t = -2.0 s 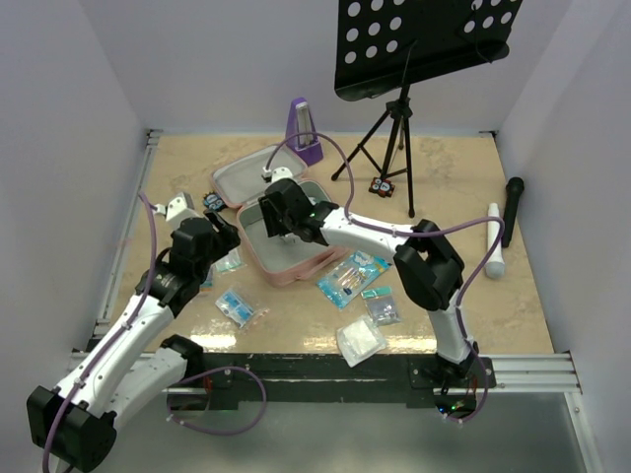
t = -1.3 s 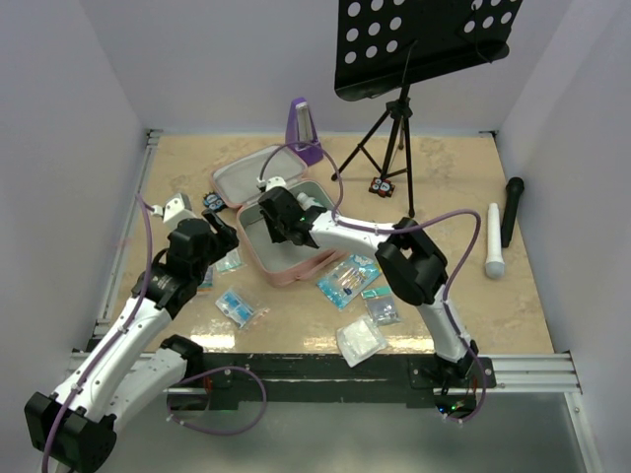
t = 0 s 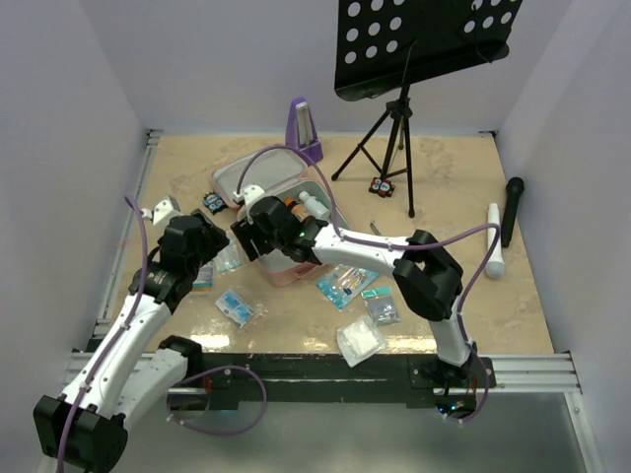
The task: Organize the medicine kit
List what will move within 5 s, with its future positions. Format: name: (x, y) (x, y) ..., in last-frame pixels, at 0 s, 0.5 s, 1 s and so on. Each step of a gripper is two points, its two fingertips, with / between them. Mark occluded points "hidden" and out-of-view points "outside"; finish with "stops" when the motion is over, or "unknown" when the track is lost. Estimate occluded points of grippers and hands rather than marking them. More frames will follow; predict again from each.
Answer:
blue cotton swab packet: (352, 278) (352, 278) (353, 278) (355, 279) (356, 282) (356, 282) (356, 282) (356, 282) (356, 282) (357, 276) (359, 266)
white bottle with green label: (314, 205) (311, 203) (302, 199) (310, 208) (312, 215) stops
brown bottle with orange cap: (299, 211) (298, 210) (292, 210) (299, 219) (300, 225) hidden (300, 226) stops
white roll with blue label: hidden (288, 223) (285, 227) (292, 236) (294, 240) hidden (294, 240) stops
robot's left gripper: (202, 246)/(222, 231) (206, 247)/(225, 232) (208, 245)/(228, 231) (216, 253)/(235, 240) (213, 248)/(232, 234) (217, 247)/(235, 234) (225, 251)/(242, 239) (228, 253)/(244, 242) stops
robot's right gripper: (245, 246)/(264, 231) (251, 250)/(256, 245) (265, 258)/(266, 257) (275, 269)/(276, 266) (266, 270)/(284, 247) (337, 215)/(361, 216) (361, 245)/(379, 257) (369, 254)/(383, 267) (370, 261)/(384, 275) (372, 264)/(375, 267) (377, 264)/(377, 264)

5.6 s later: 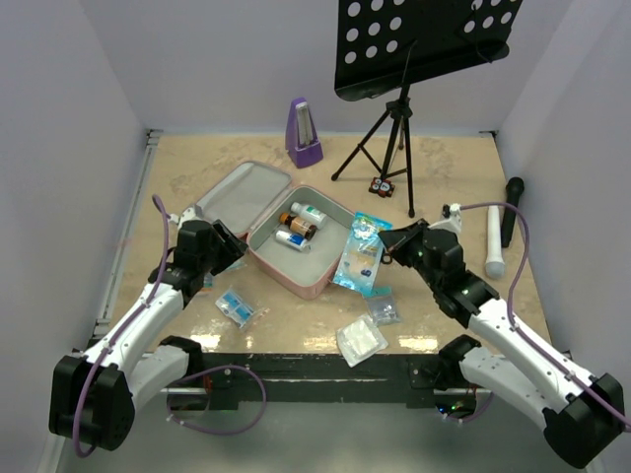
blue cotton swab packet: (362, 253) (336, 239) (324, 236) (322, 244) (323, 250) (323, 251) (323, 250) (322, 255) (317, 261) stops
white bottle with green label: (309, 214) (309, 214) (309, 214) (309, 214) (309, 214) (309, 214) (309, 214) (311, 218) (314, 223) stops
robot's left gripper: (230, 256)/(246, 245) (230, 256)/(245, 245) (231, 255)/(246, 244) (231, 256)/(246, 245) (231, 256)/(246, 245) (235, 257)/(250, 247) (242, 260)/(257, 251) (243, 258)/(258, 250) (243, 253)/(257, 245) (243, 243)/(257, 234) (241, 235)/(256, 226)
robot's right gripper: (380, 233)/(380, 233) (354, 217)/(354, 217) (342, 219)/(342, 219) (340, 219)/(347, 230) (332, 208)/(339, 211) (327, 193)/(351, 195) (331, 199)/(352, 199) (343, 212)/(349, 212) (347, 228)/(350, 228) (345, 235)/(348, 235) (343, 226)/(362, 226)

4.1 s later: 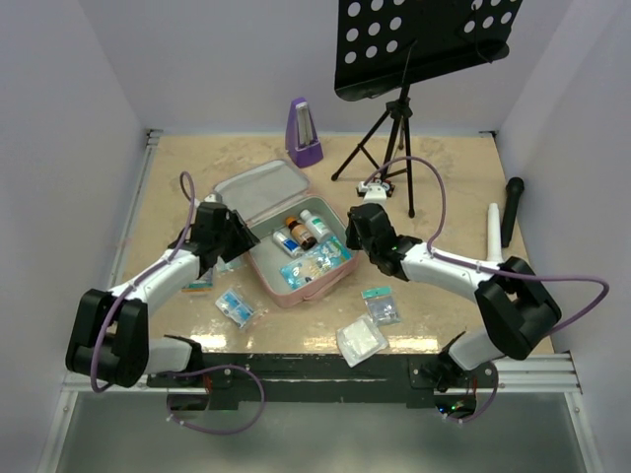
white gauze packet: (361, 340) (361, 340) (361, 340) (361, 340) (361, 340) (361, 340) (361, 340) (349, 337) (342, 334) stops
robot's left gripper: (244, 249)/(258, 240) (244, 242)/(257, 234) (239, 230)/(255, 220) (235, 242)/(250, 233) (226, 251)/(240, 240) (227, 256)/(241, 245) (228, 261)/(242, 250) stops
robot's right gripper: (347, 231)/(350, 231) (343, 236)/(350, 235) (346, 227)/(366, 227) (356, 249)/(374, 251) (322, 308)/(339, 303) (326, 344)/(347, 338) (339, 341)/(351, 338) (334, 334)/(334, 334) (317, 313)/(317, 313) (311, 303)/(326, 299) (315, 332)/(335, 325)

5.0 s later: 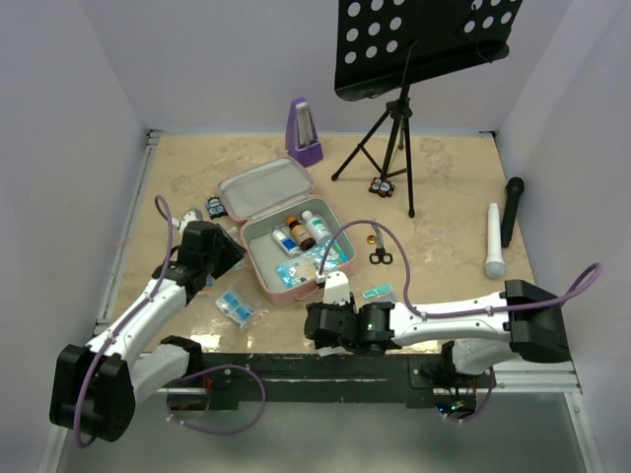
white gauze packet: (338, 333) hidden hidden hidden (270, 250) (266, 249) (267, 254) (270, 257) stops
robot's left gripper: (231, 261)/(244, 250) (232, 261)/(245, 250) (232, 261)/(245, 250) (229, 261)/(243, 251) (215, 257)/(231, 246) (213, 260)/(228, 250) stops
robot's right gripper: (316, 332)/(336, 325) (323, 337)/(335, 332) (327, 331)/(327, 331) (307, 248)/(307, 248) (269, 241)/(269, 241) (258, 237)/(258, 237) (261, 251)/(261, 251) (267, 259)/(267, 259) (263, 256)/(273, 248) (270, 236)/(270, 236) (281, 253)/(281, 253)

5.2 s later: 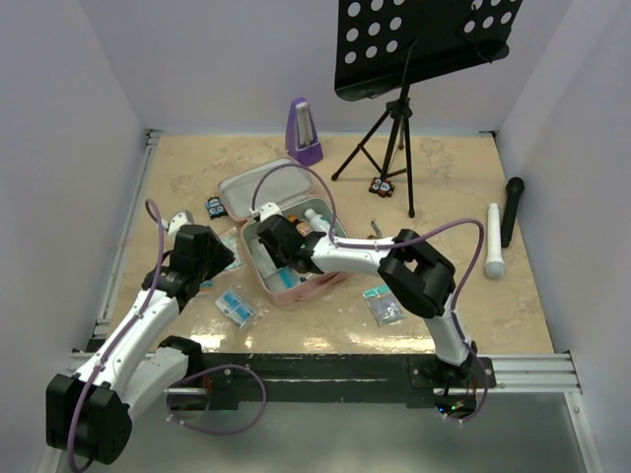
pink medicine case: (286, 231) (286, 231) (286, 231) (290, 236) (299, 244) (301, 245) (299, 244) (294, 240) (285, 230) stops
blue cotton swab packet: (313, 263) (313, 263) (313, 264) (317, 270) (326, 280) (328, 282) (327, 281) (321, 277) (311, 264) stops
white gauze packet: (272, 255) (272, 253) (273, 251) (278, 255) (286, 265) (288, 266) (286, 265) (281, 261) (270, 250) stops
white bottle with green label: (319, 223) (319, 223) hidden (324, 229) (333, 238) (335, 239) (334, 239) (328, 235) (317, 224) stops
brown bottle with orange cap: (304, 231) (304, 231) hidden (308, 237) (316, 246) (318, 246) (317, 246) (311, 242) (301, 231) stops
white roll with blue label: hidden hidden hidden (298, 245) (306, 254) (308, 255) (306, 254) (301, 250) (291, 239) stops
robot's left gripper: (215, 263)/(230, 253) (215, 263)/(230, 253) (216, 262)/(231, 252) (224, 260)/(238, 251) (232, 260)/(245, 251) (242, 256)/(255, 248) (244, 256)/(256, 248) (246, 256)/(258, 248) (242, 245)/(255, 236) (237, 239)/(250, 230) (242, 248)/(255, 239)
robot's right gripper: (279, 251)/(279, 251) (278, 246)/(278, 246) (282, 234)/(298, 228) (342, 257)/(362, 259) (355, 265)/(374, 271) (375, 268)/(390, 274) (376, 284)/(376, 284) (362, 284)/(362, 284) (349, 268)/(349, 268) (353, 278)/(370, 279) (361, 288)/(380, 292)

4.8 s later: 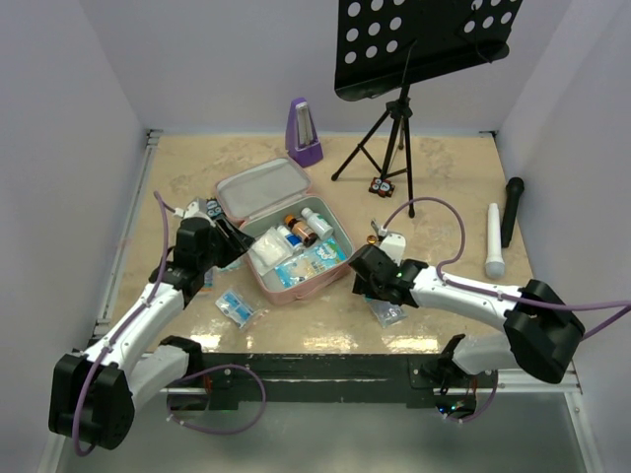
robot's left gripper: (240, 247)/(253, 239) (244, 248)/(256, 240) (245, 249)/(257, 241) (241, 251)/(253, 243) (237, 255)/(250, 246) (233, 253)/(246, 243) (226, 250)/(240, 240) stops
robot's right gripper: (360, 285)/(380, 289) (360, 296)/(373, 297) (359, 307)/(359, 307) (329, 265)/(329, 265) (318, 237)/(318, 237) (289, 229)/(289, 229) (269, 247)/(269, 247) (273, 245)/(273, 245) (271, 238)/(271, 238) (268, 241)/(268, 241) (265, 233)/(265, 233)

